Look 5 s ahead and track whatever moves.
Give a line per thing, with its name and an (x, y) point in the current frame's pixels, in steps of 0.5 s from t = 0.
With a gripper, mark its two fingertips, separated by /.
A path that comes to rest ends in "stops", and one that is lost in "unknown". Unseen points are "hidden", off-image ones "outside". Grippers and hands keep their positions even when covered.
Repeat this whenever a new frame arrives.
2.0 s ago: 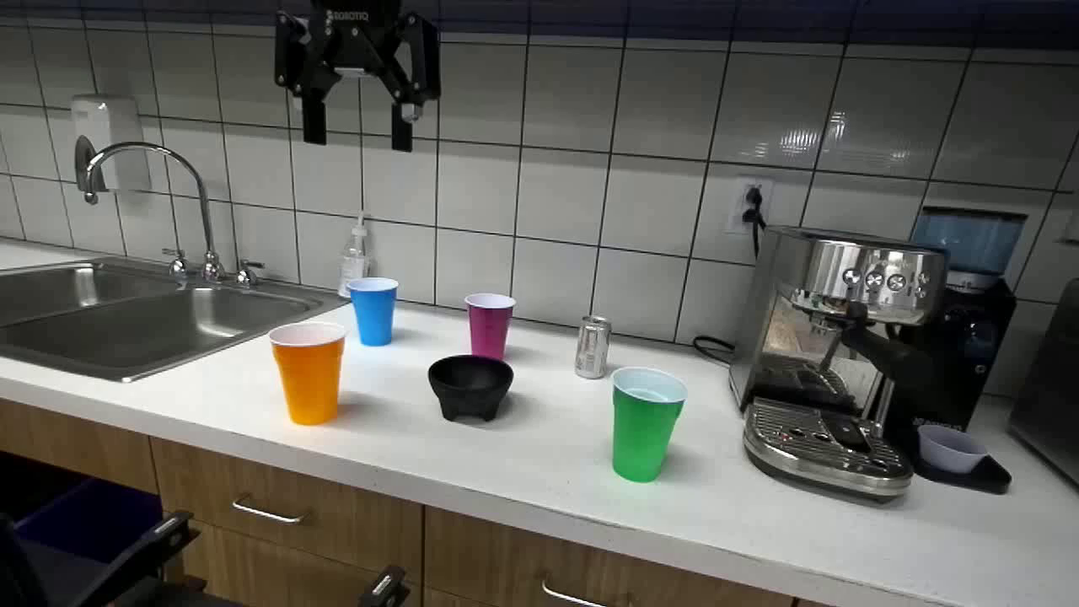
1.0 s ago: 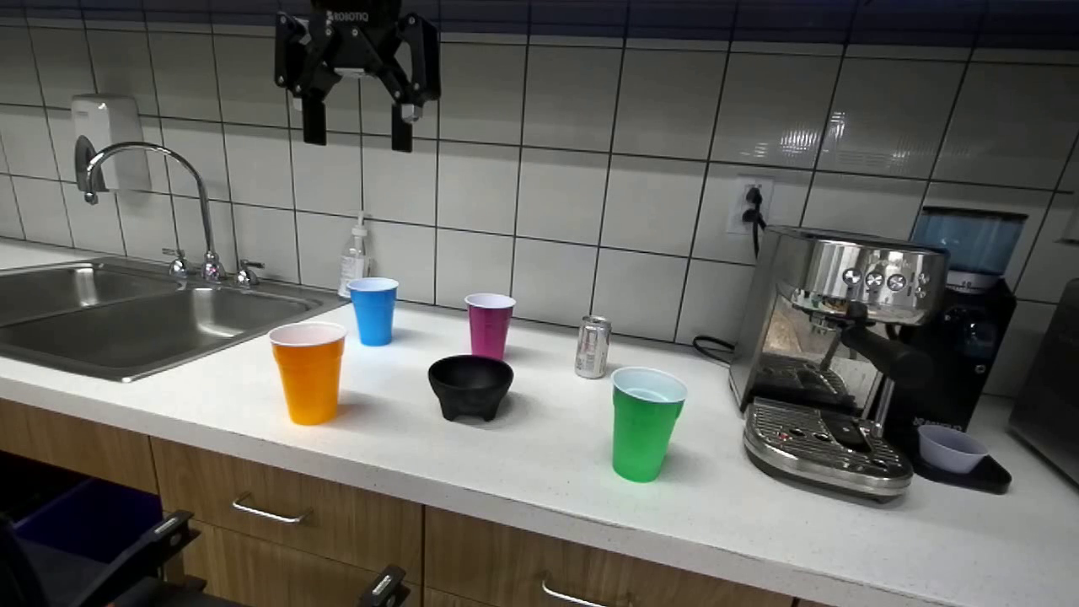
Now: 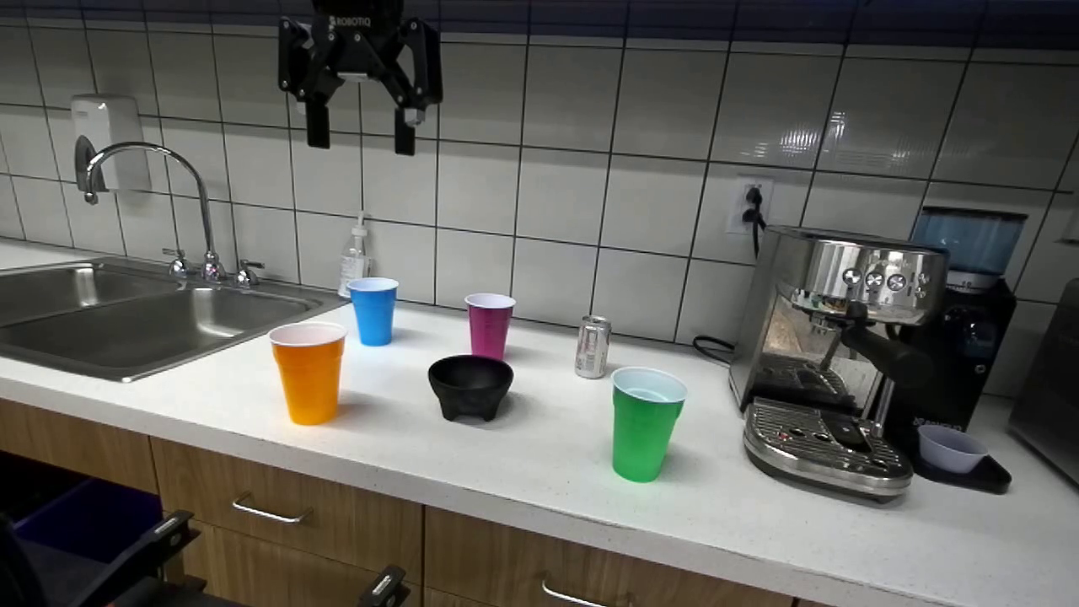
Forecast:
gripper: (406, 154)/(324, 148) (415, 186)/(341, 180) (411, 217)/(343, 211) (411, 236)/(348, 230) (413, 251)/(356, 243) (411, 261)/(359, 254) (411, 269)/(363, 261) (407, 279)/(362, 271) (413, 287)/(370, 279) (418, 295)/(376, 288) (414, 300)/(382, 295)

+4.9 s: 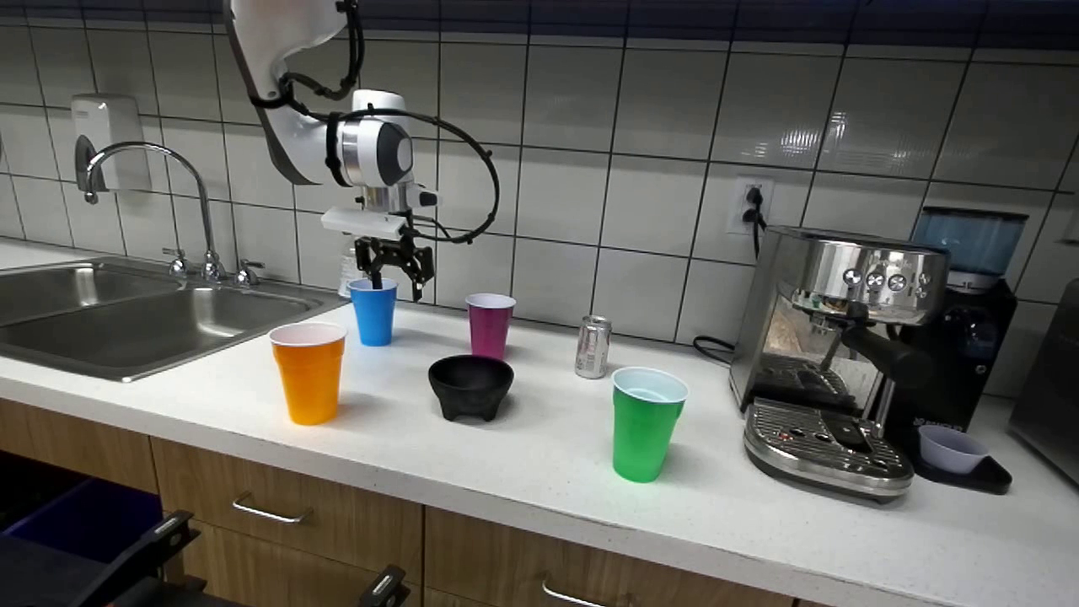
blue plastic cup: (374, 310) (374, 310) (377, 310) (377, 309) (378, 303) (382, 300) (384, 299) (377, 290) (368, 281) (350, 271) (337, 267)
gripper: (417, 299)/(378, 293) (406, 302)/(391, 299) (398, 298)/(396, 298) (398, 297)/(396, 296) (397, 291)/(395, 291) (404, 287)/(402, 287) (408, 286)/(406, 285) (406, 279)/(404, 279) (395, 264)/(393, 263) (379, 255)/(376, 254) (367, 254)/(364, 253)

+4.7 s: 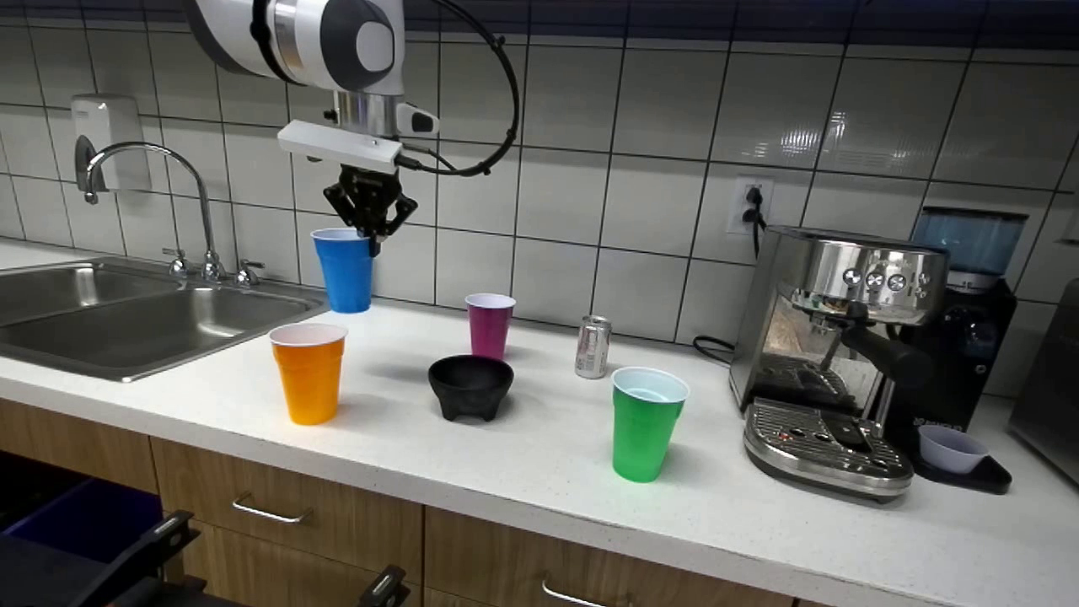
blue plastic cup: (344, 268) (333, 266) (322, 266) (306, 272) (303, 277) (302, 282) (303, 287) (307, 361) stops
gripper: (374, 255)/(372, 255) (364, 252)/(362, 251) (355, 250)/(352, 250) (342, 256)/(339, 255) (335, 260)/(331, 259) (336, 266)/(333, 266) (340, 269)/(336, 268) (356, 274)/(322, 269) (376, 260)/(307, 249) (398, 260)/(333, 249) (442, 268)/(383, 258)

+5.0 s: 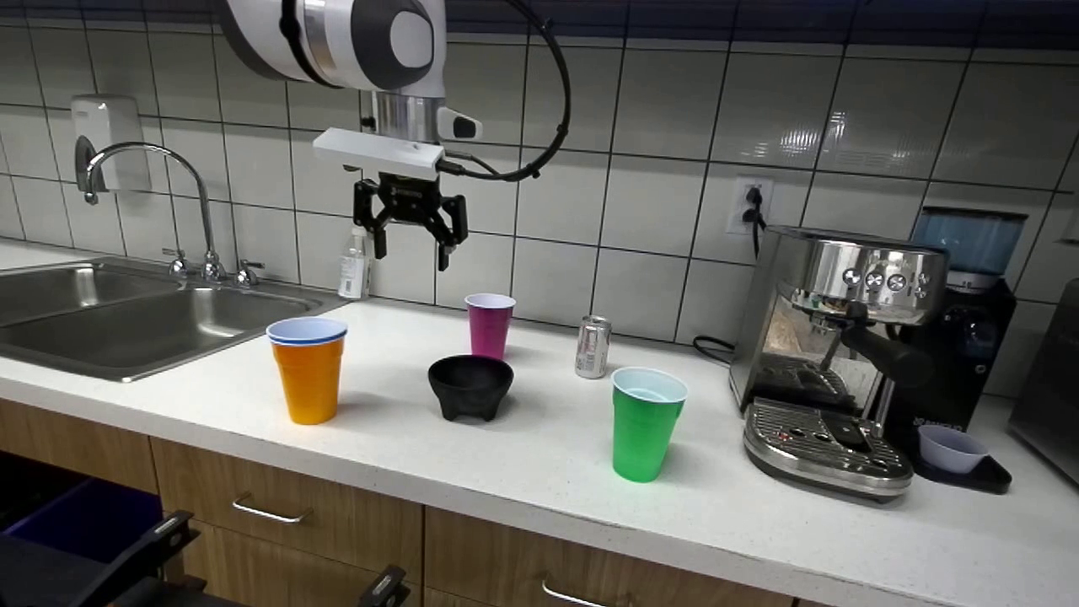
gripper: (442, 268)/(383, 258) (482, 271)/(427, 265) (491, 276)/(439, 270) (490, 275)/(439, 269) (488, 281)/(438, 274) (488, 288)/(439, 283) (486, 291)/(439, 287) (488, 292)/(443, 287) (489, 298)/(445, 293) (487, 304)/(450, 300) (476, 310)/(464, 308)

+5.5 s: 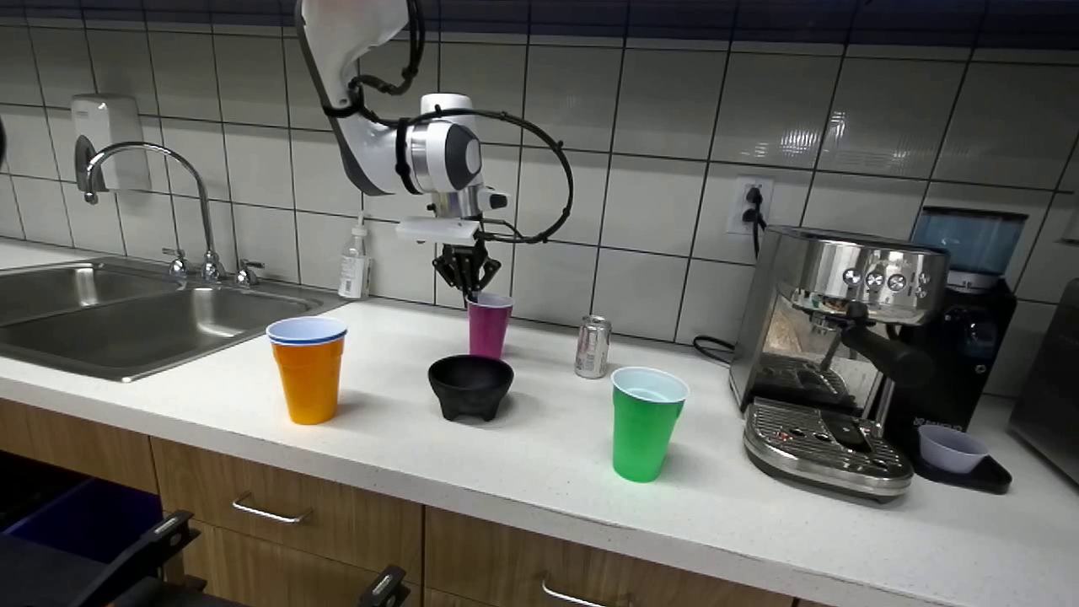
purple plastic cup: (487, 325) (469, 322) (450, 318) (428, 311) (406, 304) (387, 296) (365, 284) (346, 272) (333, 264) (329, 256) (320, 250)
gripper: (472, 308)/(470, 308) (462, 304)/(460, 304) (437, 298)/(435, 298) (413, 289)/(411, 289) (388, 282)/(386, 282) (375, 278)/(373, 278) (349, 264)/(348, 264) (331, 250)/(329, 250) (319, 241)/(317, 241) (318, 232)/(316, 232) (308, 224)/(306, 224)

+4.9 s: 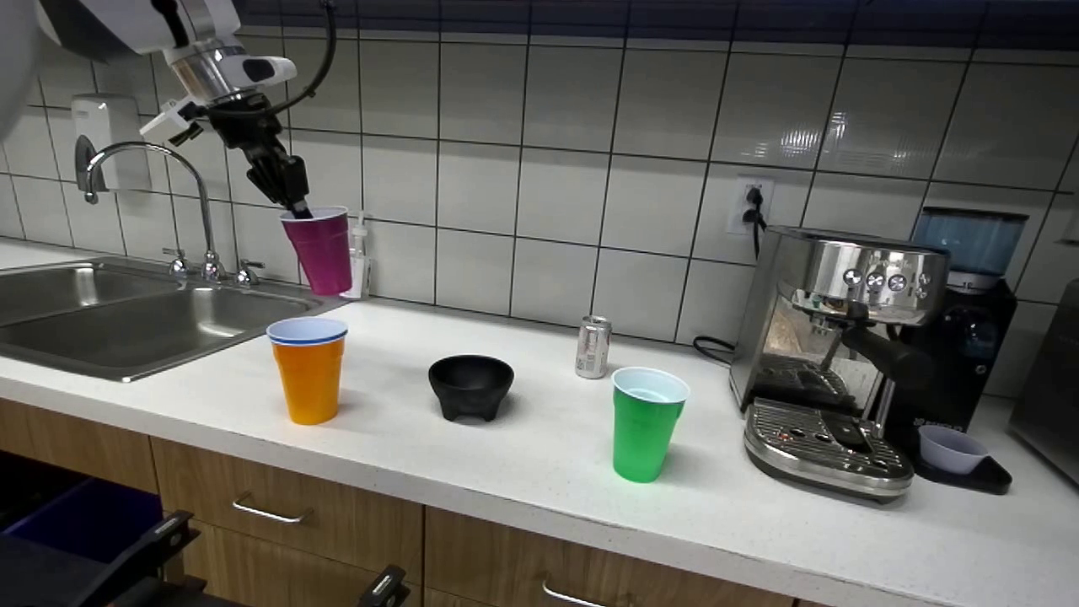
purple plastic cup: (320, 250) (317, 254) (314, 258) (308, 269) (301, 280) (298, 285) (305, 330) (308, 359) stops
gripper: (309, 225)/(307, 225) (308, 220)/(307, 221) (305, 229)/(303, 229) (298, 242)/(296, 242) (291, 251)/(290, 251) (284, 256)/(283, 257) (291, 256)/(285, 258) (302, 249)/(277, 255) (334, 246)/(303, 252) (401, 254)/(366, 255) (466, 265)/(422, 264)

